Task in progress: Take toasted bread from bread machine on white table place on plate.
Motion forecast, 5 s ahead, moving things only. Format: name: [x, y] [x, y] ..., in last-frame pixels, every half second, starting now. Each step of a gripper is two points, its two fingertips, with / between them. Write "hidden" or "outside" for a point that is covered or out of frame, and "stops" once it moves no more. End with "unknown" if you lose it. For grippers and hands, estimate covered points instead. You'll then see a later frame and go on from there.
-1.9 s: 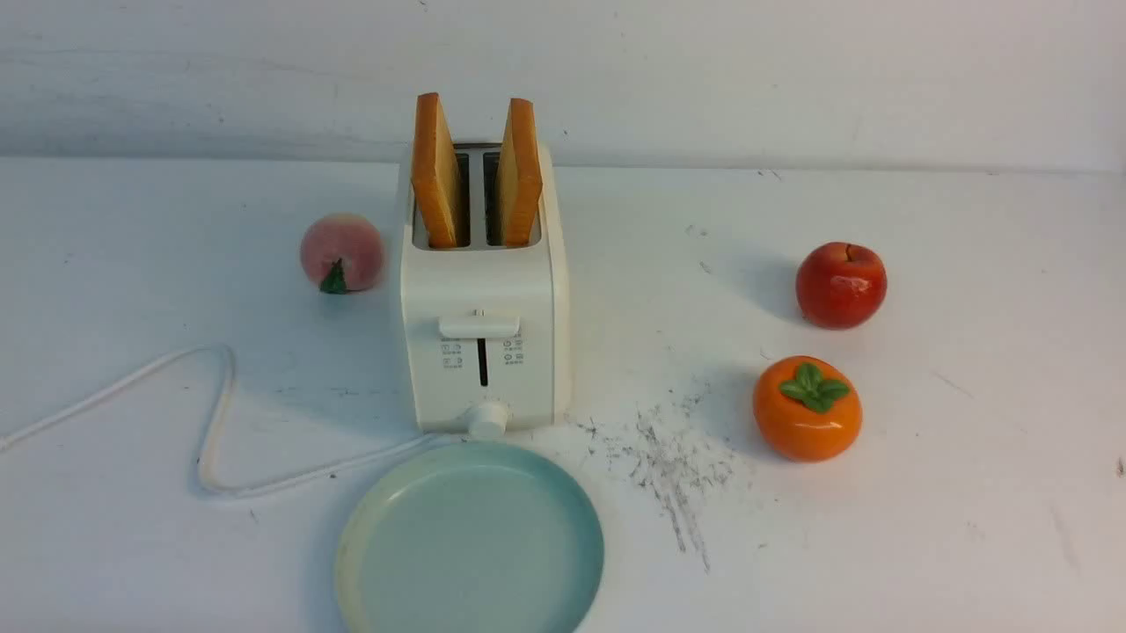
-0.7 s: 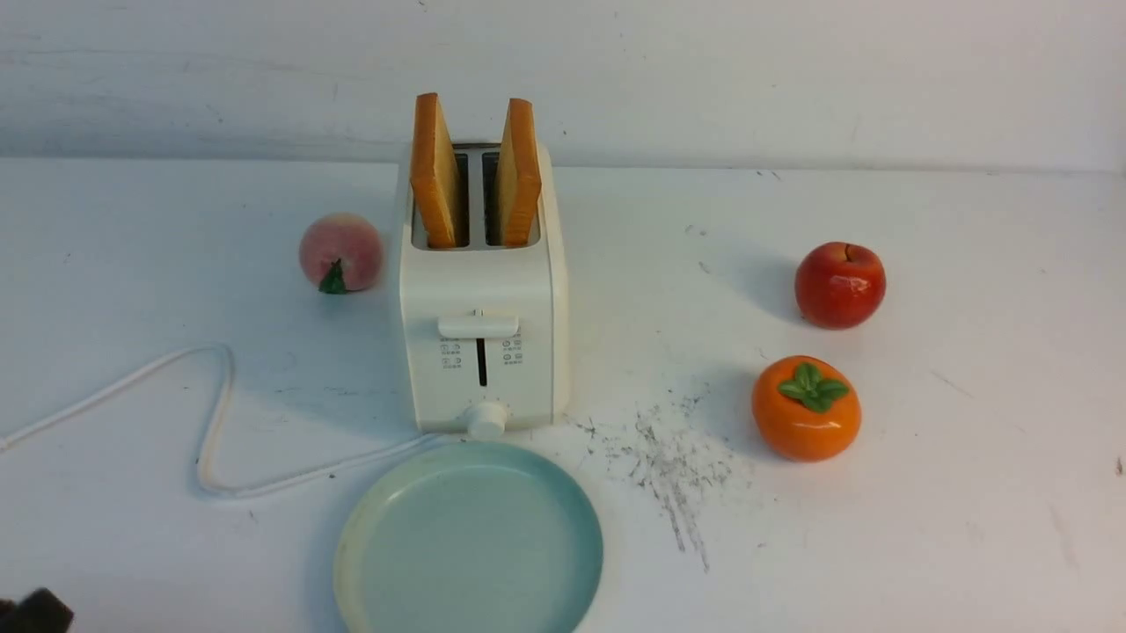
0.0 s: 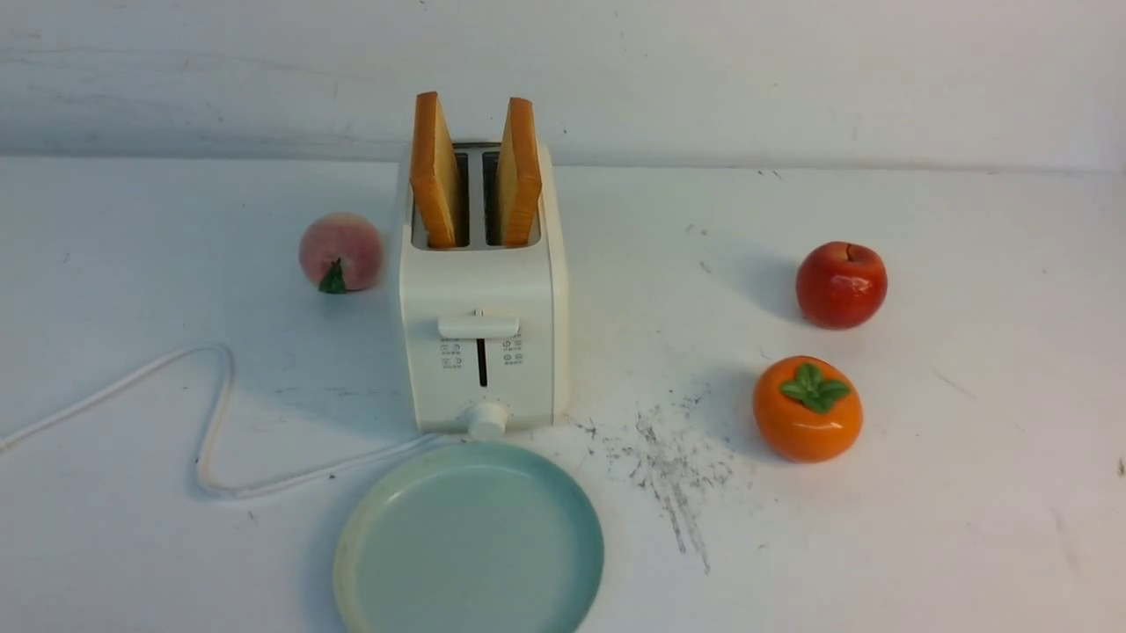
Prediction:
slice of toast: [440, 181] [440, 181] [440, 181] [440, 181] [430, 136] [409, 190] [453, 429] [483, 506] [469, 540] [468, 552] [470, 556]
robot's left gripper: outside [130, 331]/[130, 331] [334, 182]/[334, 182] [384, 144]/[434, 133] [410, 162]/[422, 160] [323, 90]/[338, 87] [399, 470]/[410, 467] [433, 516]/[443, 512] [384, 551]/[439, 541] [230, 542]/[259, 543] outside
robot's right gripper: outside outside outside [1099, 551]/[1100, 551] [1082, 575]/[1084, 575] [1078, 574]/[1081, 574] [1066, 574]/[1069, 574] [1065, 573]/[1070, 573] [1064, 581]/[1070, 580] [980, 438]/[985, 437] [607, 245]/[611, 244]

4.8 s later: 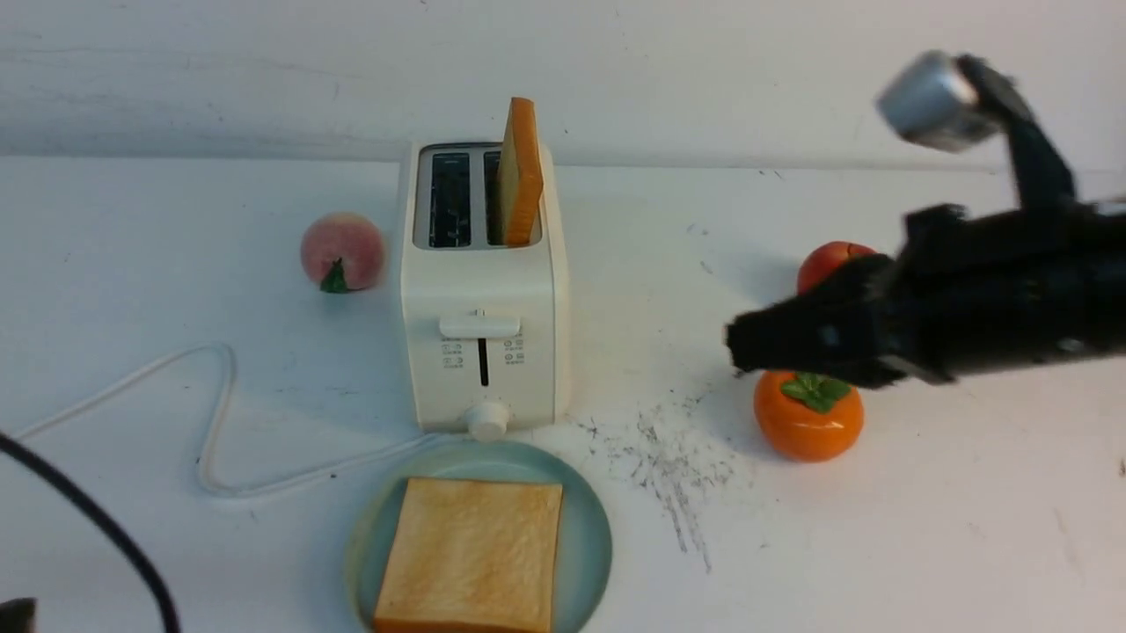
slice of toast: [517, 183] [512, 150] [506, 118] [487, 94] [469, 426] [441, 520] [448, 530] [465, 539] [475, 545] stops
robot's right gripper: [742, 350]/[743, 350] [529, 136]/[561, 130] [500, 190]/[554, 185] outside [530, 420]/[539, 414] [479, 466]/[488, 463] [521, 495]/[541, 487] [640, 373]/[688, 346] outside outside outside

